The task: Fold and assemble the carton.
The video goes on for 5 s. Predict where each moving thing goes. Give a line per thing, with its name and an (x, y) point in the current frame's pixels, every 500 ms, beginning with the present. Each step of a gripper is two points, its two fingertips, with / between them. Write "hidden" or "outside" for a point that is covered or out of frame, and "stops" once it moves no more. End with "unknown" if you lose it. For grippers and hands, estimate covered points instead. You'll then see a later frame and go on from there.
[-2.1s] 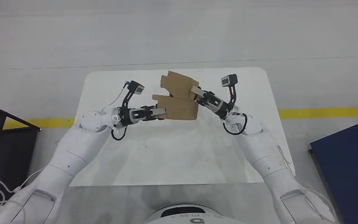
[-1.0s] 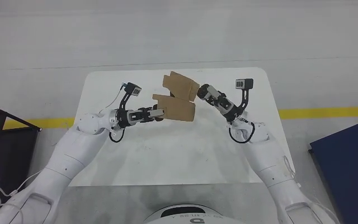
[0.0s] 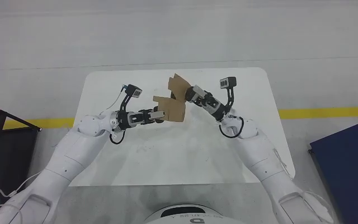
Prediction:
brown cardboard carton: (175, 100) (179, 99) (180, 99) (181, 102) (185, 103) (188, 103) (190, 103) (191, 103) (192, 105) (191, 107) (187, 110)
left gripper: (165, 114)/(164, 116) (164, 113)/(164, 115) (163, 112)/(163, 114) (163, 110)/(163, 112) (153, 100)/(156, 105) (149, 94)/(154, 101) (161, 99)/(164, 105) (173, 105)/(175, 110) (166, 103)/(167, 109) (156, 102)/(159, 108) (148, 102)/(151, 107)
right gripper: (194, 87)/(187, 92) (205, 86)/(196, 93) (198, 92)/(195, 98) (193, 98)/(194, 103) (195, 99)/(196, 104) (196, 100)/(197, 104) (192, 104)/(194, 109) (187, 109)/(190, 113) (195, 102)/(198, 108) (194, 101)/(199, 106) (195, 104)/(198, 109)

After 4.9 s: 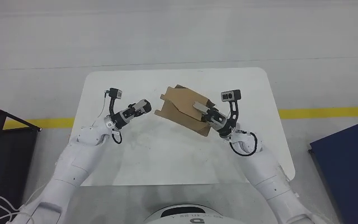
brown cardboard carton: (186, 110) (190, 110) (194, 112) (191, 117) (190, 116) (190, 118) (190, 118) (190, 119) (188, 120) (189, 120) (193, 119)
left gripper: (147, 101)/(149, 107) (156, 105)/(158, 105) (166, 108)/(167, 103) (173, 108)/(170, 103) (170, 104)/(167, 97) (181, 108)/(165, 95) (182, 111)/(164, 97) (181, 113)/(163, 98) (176, 112)/(160, 98) (175, 110)/(162, 98) (171, 110)/(155, 97)
right gripper: (194, 104)/(199, 109) (199, 101)/(197, 111) (203, 100)/(195, 114) (199, 106)/(190, 119) (199, 106)/(190, 118) (197, 108)/(189, 120) (196, 106)/(189, 120) (194, 106)/(189, 120) (192, 112)/(189, 123) (194, 114)/(190, 123) (201, 110)/(193, 121)

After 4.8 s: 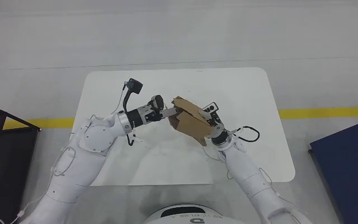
left gripper: (177, 110)/(159, 96) (162, 110)/(148, 97) (176, 113)/(158, 99) (179, 114)/(161, 99) (178, 112)/(159, 97) (177, 110)/(158, 95) (176, 109)/(156, 92) (176, 107)/(155, 91) (174, 111)/(155, 93) stops

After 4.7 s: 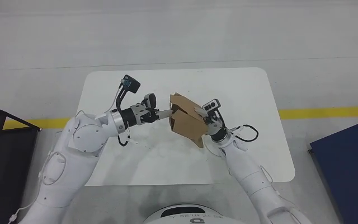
left gripper: (172, 113)/(153, 94) (174, 114)/(156, 95) (176, 116)/(158, 96) (171, 111)/(152, 93) (169, 104)/(146, 90) (172, 104)/(148, 88) (175, 105)/(151, 88) (178, 107)/(155, 87) (179, 110)/(161, 89) (180, 108)/(161, 88) (176, 106)/(156, 86)

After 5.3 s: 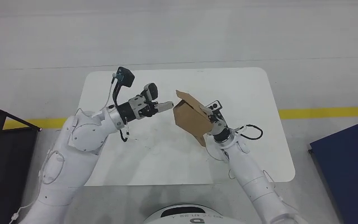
left gripper: (173, 104)/(153, 84) (185, 108)/(163, 86) (188, 107)/(167, 86) (185, 104)/(162, 85) (153, 88)/(158, 89) (135, 74)/(161, 93) (147, 70)/(174, 99) (165, 76)/(182, 105) (173, 84)/(182, 106) (180, 91)/(181, 107) (181, 100)/(179, 110)

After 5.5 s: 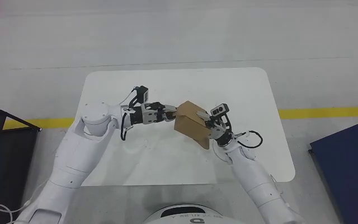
brown cardboard carton: (194, 123) (195, 124) (196, 124) (194, 124) (192, 123) (192, 123) (192, 123) (192, 123) (193, 123) (199, 121) (210, 120)
left gripper: (177, 109)/(176, 114) (179, 114)/(174, 125) (180, 116)/(175, 127) (181, 116)/(174, 128) (181, 116)/(173, 128) (181, 116)/(173, 128) (182, 117)/(174, 129) (180, 114)/(172, 127) (166, 104)/(162, 122) (151, 95)/(153, 118) (142, 91)/(148, 116)
right gripper: (196, 113)/(194, 125) (194, 113)/(194, 126) (195, 114)/(195, 126) (194, 114)/(194, 126) (192, 113)/(192, 125) (192, 113)/(192, 125) (193, 113)/(192, 125) (193, 113)/(193, 125) (194, 113)/(193, 124) (196, 114)/(197, 123) (196, 118)/(205, 123)

